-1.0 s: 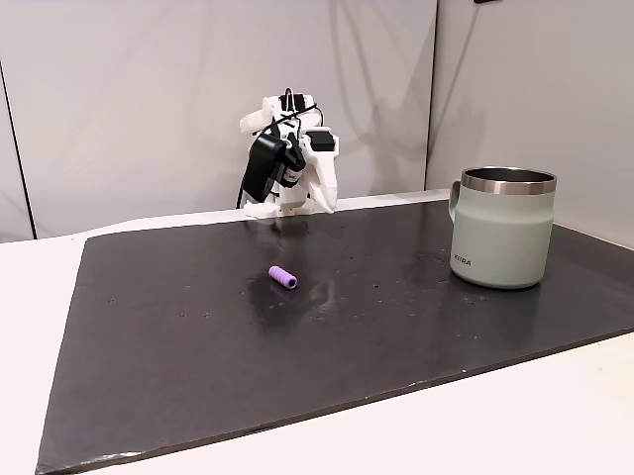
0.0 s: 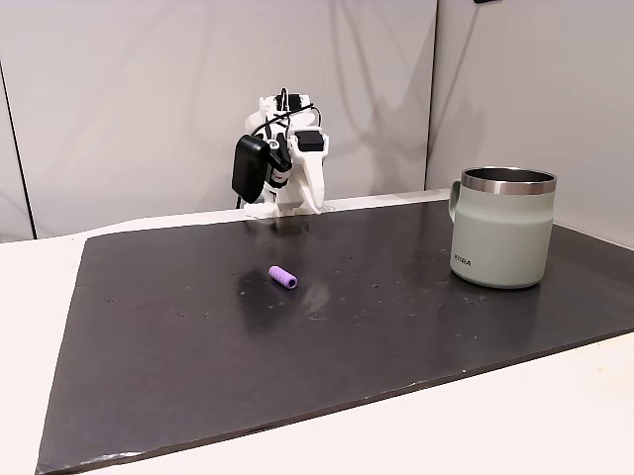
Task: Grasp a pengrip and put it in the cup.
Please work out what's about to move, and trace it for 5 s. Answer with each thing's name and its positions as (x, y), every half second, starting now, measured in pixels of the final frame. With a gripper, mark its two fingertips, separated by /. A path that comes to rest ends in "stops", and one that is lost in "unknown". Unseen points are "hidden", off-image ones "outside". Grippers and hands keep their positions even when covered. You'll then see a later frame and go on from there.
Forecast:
purple pen grip: (282, 277) (282, 277) (282, 277) (282, 277) (282, 277) (282, 277) (282, 277) (282, 277) (294, 254) (324, 195) (390, 136)
white robot gripper: (320, 209)/(318, 213) (317, 228)/(316, 229) (314, 247)/(313, 246) (312, 262)/(311, 259) (311, 263)/(313, 259) (310, 263)/(314, 259) (274, 263)/(297, 254) (261, 273)/(290, 261) (277, 264)/(299, 252) (317, 199)/(326, 193) (389, 138)/(389, 137)

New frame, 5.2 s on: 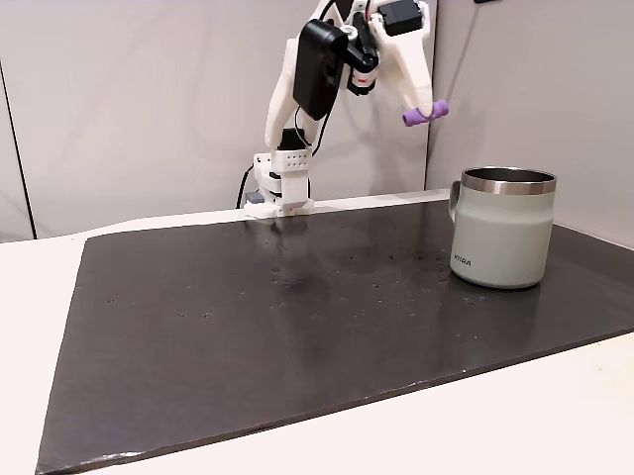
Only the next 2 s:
purple pen grip: (426, 113) (473, 127) (520, 142) (527, 155) hidden
white robot gripper: (427, 115)/(423, 115) (476, 128)/(469, 131) (525, 142)/(515, 147) (547, 130)/(514, 151) (552, 122)/(504, 156)

